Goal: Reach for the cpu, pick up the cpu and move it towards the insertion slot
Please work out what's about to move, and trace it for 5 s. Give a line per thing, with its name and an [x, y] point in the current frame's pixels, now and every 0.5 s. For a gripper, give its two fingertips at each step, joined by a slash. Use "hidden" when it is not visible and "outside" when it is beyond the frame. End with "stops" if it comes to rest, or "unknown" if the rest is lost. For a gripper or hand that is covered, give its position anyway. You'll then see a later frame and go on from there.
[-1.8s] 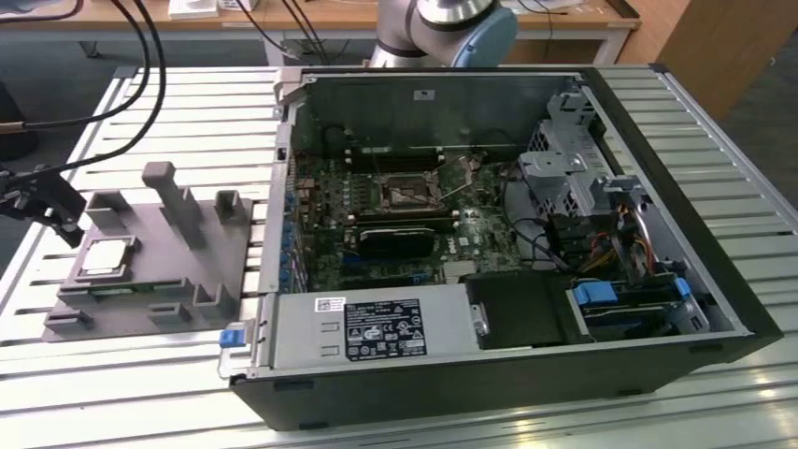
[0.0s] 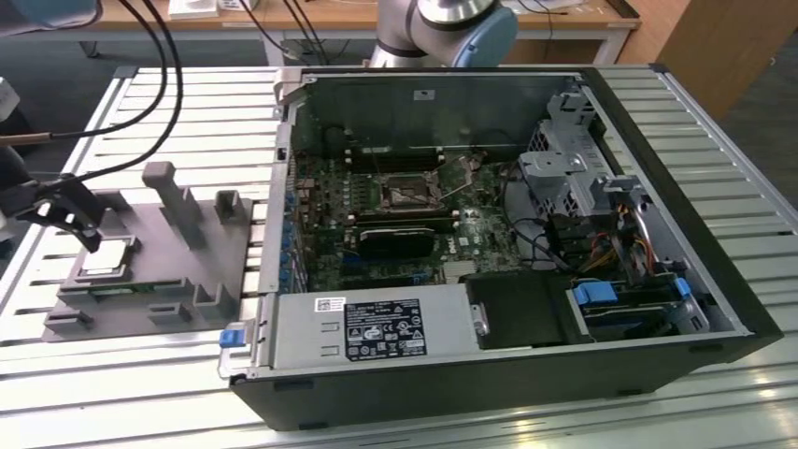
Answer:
gripper: [102, 245]/[21, 252] [112, 251]/[37, 257] [118, 255]/[46, 261] [127, 254]/[56, 261] [129, 256]/[60, 260] [134, 254]/[67, 259] [138, 255]/[71, 259] [140, 254]/[74, 258] [143, 251]/[78, 255] [143, 254]/[82, 258] [140, 256]/[88, 259]

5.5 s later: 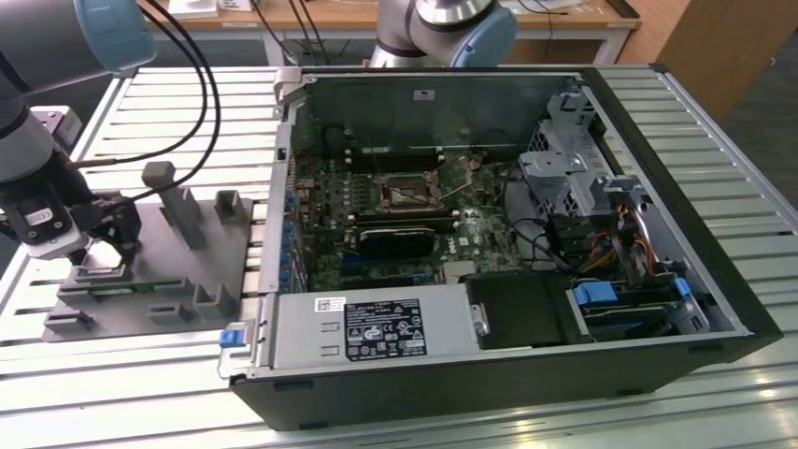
square silver CPU: [106, 256] [106, 256] [106, 256] [103, 253] [97, 246] [86, 235] [75, 223] [63, 210] [51, 198] [40, 186] [30, 175]
gripper: [139, 255]/[91, 259] [136, 256]/[95, 259] [135, 256]/[95, 259] [133, 256]/[97, 258] [129, 250]/[92, 253] [117, 237]/[79, 239] [108, 225]/[68, 227] [98, 213]/[56, 215] [87, 200]/[43, 202] [75, 186]/[29, 188] [63, 171]/[15, 173]

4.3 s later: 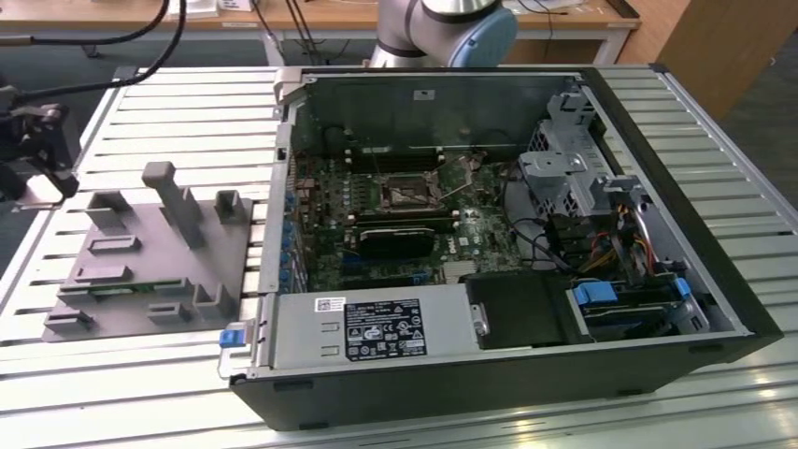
square silver CPU: [44, 191] [34, 180] [24, 168] [14, 157] [4, 146] [11, 145] [32, 144] [57, 143] [81, 142] [100, 141] [117, 140]
gripper: [80, 192]/[35, 194] [68, 177]/[21, 179] [54, 161]/[5, 163] [44, 148]/outside [44, 148]/outside [51, 148]/[0, 149] [72, 147]/[21, 149] [95, 147]/[45, 148] [118, 146]/[70, 148] [142, 146]/[93, 147] [154, 144]/[107, 145]

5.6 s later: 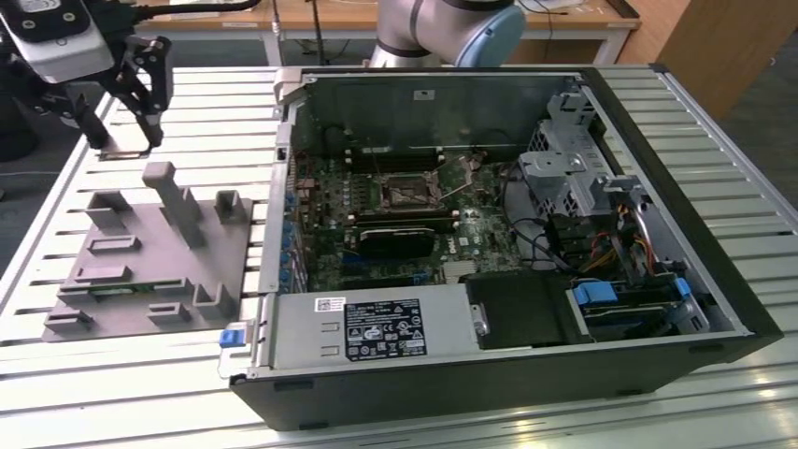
square silver CPU: [128, 138] [145, 138] [162, 137] [178, 135] [195, 135] [211, 134] [224, 133] [243, 133] [263, 132] [277, 131] [292, 131]
gripper: [165, 142]/[117, 143] [180, 141]/[133, 142] [196, 140]/[150, 141] [213, 139]/[167, 141] [228, 139]/[184, 140] [244, 138]/[200, 139] [259, 137]/[215, 138] [278, 136]/[234, 137] [292, 136]/[249, 136] [306, 135]/[264, 135] [321, 134]/[279, 135]

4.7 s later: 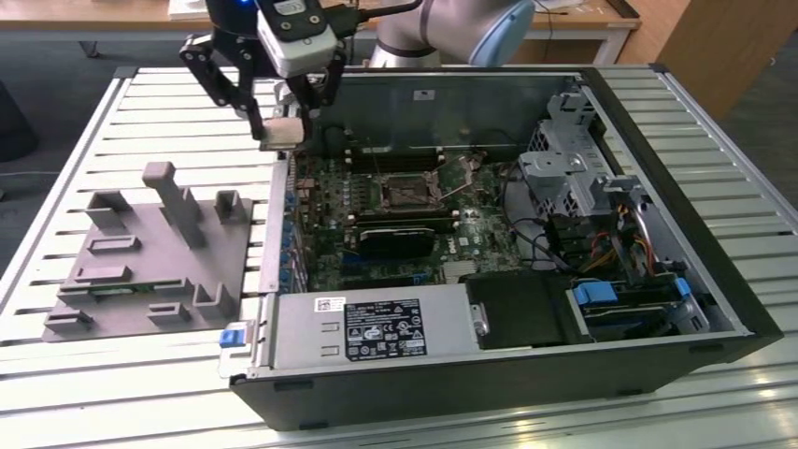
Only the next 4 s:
square silver CPU: [283, 131] [298, 130] [313, 130] [327, 129] [342, 129] [355, 127] [367, 126] [379, 124] [390, 123]
gripper: [312, 135]/[270, 135] [327, 134]/[285, 134] [341, 134]/[300, 134] [355, 133]/[314, 133] [369, 133]/[329, 132] [383, 132]/[344, 132] [396, 130]/[357, 130] [404, 127]/[366, 127] [414, 126]/[376, 125]

